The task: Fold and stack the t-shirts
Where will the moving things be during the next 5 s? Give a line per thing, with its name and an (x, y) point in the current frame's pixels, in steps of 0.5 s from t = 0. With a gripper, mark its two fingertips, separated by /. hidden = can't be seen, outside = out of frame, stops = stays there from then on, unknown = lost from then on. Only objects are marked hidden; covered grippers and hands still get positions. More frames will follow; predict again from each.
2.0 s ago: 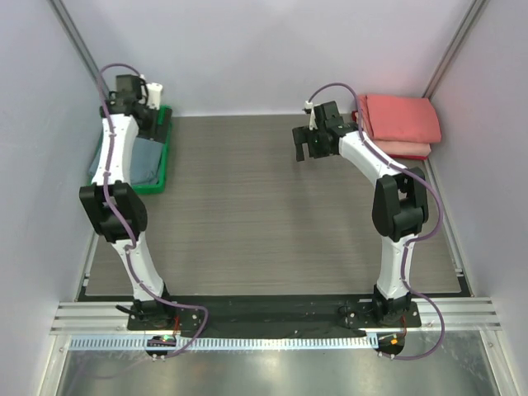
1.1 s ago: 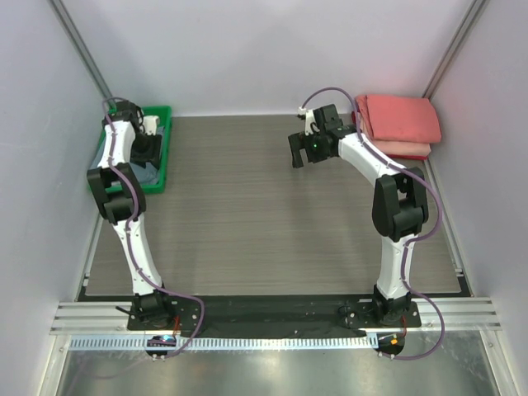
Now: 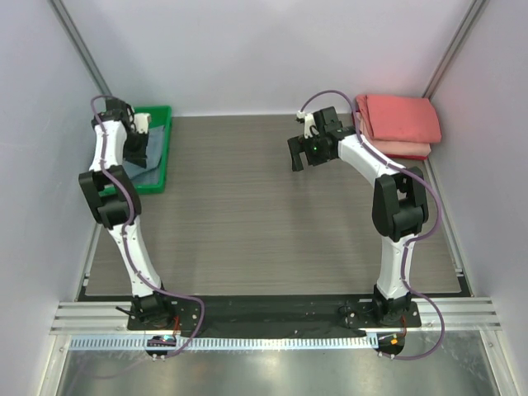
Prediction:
blue-grey t-shirt: (132, 157) (142, 133) (196, 126) (238, 149) (261, 173) (261, 173) (260, 173) (259, 172) (273, 175) (282, 178) (284, 179)
robot's left gripper: (146, 166)/(146, 166) (121, 101)/(121, 101) (181, 36)/(181, 36) (234, 94)/(234, 94) (219, 130)/(219, 130) (205, 148)/(220, 154) (204, 148)/(219, 155) (202, 148)/(218, 155) (224, 160)/(237, 167) (244, 171)/(254, 179) (244, 183)/(254, 189)
robot's right gripper: (293, 170)/(315, 162) (295, 143)/(318, 132) (299, 105)/(327, 96) (314, 133)/(342, 121) (313, 175)/(329, 161) (303, 194)/(309, 183) (296, 200)/(299, 193) (299, 186)/(299, 185) (302, 143)/(303, 143) (304, 147)/(305, 147) (304, 148)/(304, 148)

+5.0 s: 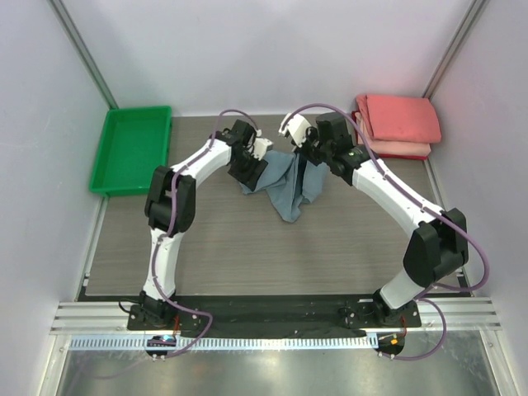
blue-grey t-shirt: (284, 179) (285, 179) (265, 165) (285, 188) (291, 205) (293, 209) (294, 207) (294, 206) (295, 205) (304, 198) (307, 196)
robot's left gripper: (244, 183)/(254, 190) (247, 183)/(247, 183) (218, 121)/(218, 121) (206, 185)/(207, 187) (203, 178)/(215, 186) (244, 213)/(253, 223) (245, 215)/(254, 225) (242, 213)/(251, 223) (241, 214)/(250, 223) (257, 224)/(264, 237) (263, 217)/(270, 229)
robot's right gripper: (304, 148)/(304, 148) (305, 147)/(305, 146) (316, 119)/(316, 118) (330, 159)/(331, 158) (326, 154)/(326, 154) (333, 160)/(334, 159) (352, 183)/(365, 175) (341, 202)/(349, 194) (344, 175)/(344, 175) (339, 133)/(339, 132) (337, 142)/(338, 142)

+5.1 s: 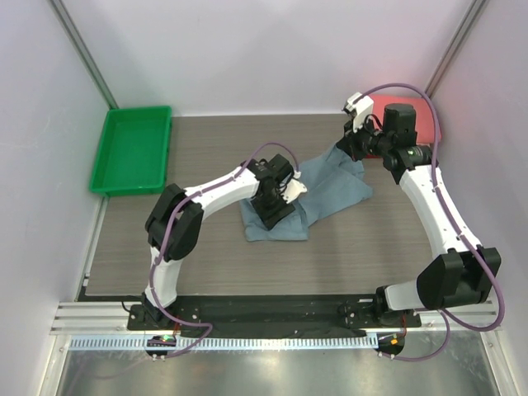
blue-grey t-shirt: (307, 196) (295, 193) (283, 190) (273, 208) (273, 209) (274, 210) (274, 211) (274, 211) (281, 196) (289, 171) (267, 224)
robot's left gripper: (264, 217)/(271, 229) (264, 215)/(264, 215) (200, 221)/(201, 223) (215, 201)/(221, 214) (236, 240)/(241, 249) (239, 256)/(244, 265) (239, 263)/(244, 272) (241, 266)/(243, 269) (222, 217)/(222, 217) (153, 168)/(153, 168) (189, 233)/(189, 233)
robot's right gripper: (338, 144)/(338, 144) (340, 140)/(341, 140) (347, 105)/(348, 105) (341, 131)/(341, 131) (339, 139)/(340, 139) (337, 142)/(337, 142) (337, 143)/(337, 143) (336, 143)/(337, 143) (342, 128)/(342, 128) (376, 103)/(377, 103) (355, 188)/(355, 188)

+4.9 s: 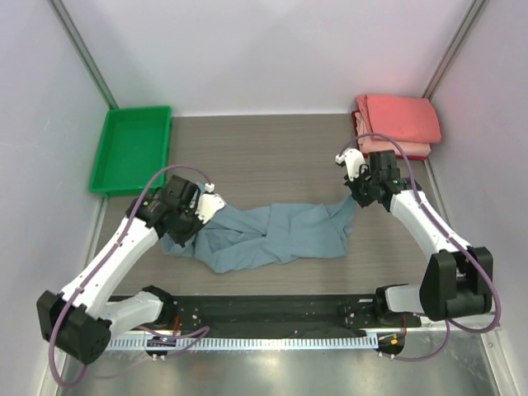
blue-grey t-shirt: (262, 233) (295, 157) (289, 202) (289, 206) (285, 201) (253, 161) (262, 203) (264, 204) (264, 205) (257, 207) (243, 213)
robot's left gripper: (187, 237)/(187, 237) (183, 207)/(184, 208) (205, 213)/(211, 223) (245, 191)/(253, 198) (257, 194)/(257, 194) (241, 147)/(241, 147) (239, 195)/(245, 206) (261, 192)/(269, 204) (263, 212)/(266, 216) (226, 189)/(226, 189) (152, 245)/(153, 245)
robot's right gripper: (354, 195)/(354, 195) (377, 136)/(377, 136) (359, 221)/(359, 221) (358, 212)/(358, 212) (356, 198)/(356, 198) (338, 148)/(338, 148) (335, 168)/(335, 167) (338, 173)/(338, 173) (338, 173)/(338, 173) (337, 165)/(337, 165) (339, 144)/(340, 144)

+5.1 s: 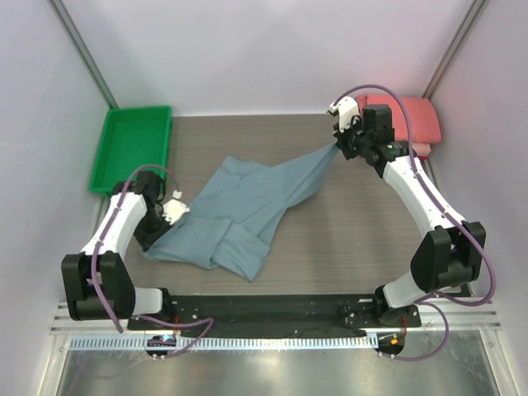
blue-grey t-shirt: (241, 214) (242, 215) (242, 215) (243, 214) (243, 213) (243, 213) (243, 212) (248, 208) (270, 193) (273, 182) (272, 164)
robot's left gripper: (145, 247)/(146, 249) (205, 183)/(209, 195) (261, 218)/(261, 230) (288, 233)/(287, 246) (290, 235)/(290, 248) (288, 234)/(289, 243) (284, 238)/(285, 244) (288, 223)/(288, 223) (242, 163)/(242, 164) (236, 195)/(236, 195) (147, 112)/(147, 112)
robot's right gripper: (340, 144)/(340, 144) (340, 146)/(340, 146) (338, 145)/(339, 145) (335, 147)/(335, 147) (335, 146)/(335, 146) (335, 146)/(335, 146) (335, 146)/(335, 146) (336, 145)/(336, 144) (348, 117)/(349, 117) (357, 122)/(358, 122) (407, 60)/(407, 59)

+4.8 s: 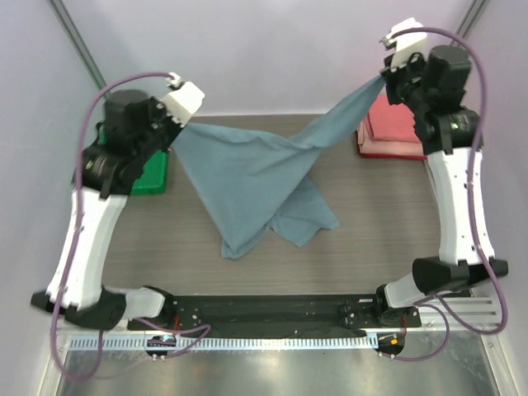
blue-grey t-shirt: (262, 172) (293, 150) (268, 179) (272, 167) (267, 147) (280, 178) (273, 218) (271, 220) (272, 210) (267, 184) (252, 126)
robot's left gripper: (172, 121)/(172, 121) (99, 98)/(99, 98) (45, 96)/(45, 96) (92, 63)/(92, 63) (25, 100)/(25, 100) (41, 93)/(41, 93) (146, 121)/(146, 121) (186, 141)/(186, 141) (188, 128)/(188, 128) (181, 126)/(181, 126) (117, 92)/(117, 92)
robot's right gripper: (387, 75)/(387, 75) (459, 54)/(459, 54) outside outside outside outside (394, 70)/(394, 70) (351, 112)/(351, 112) (345, 92)/(346, 92) (344, 91)/(344, 91) (399, 33)/(399, 33)

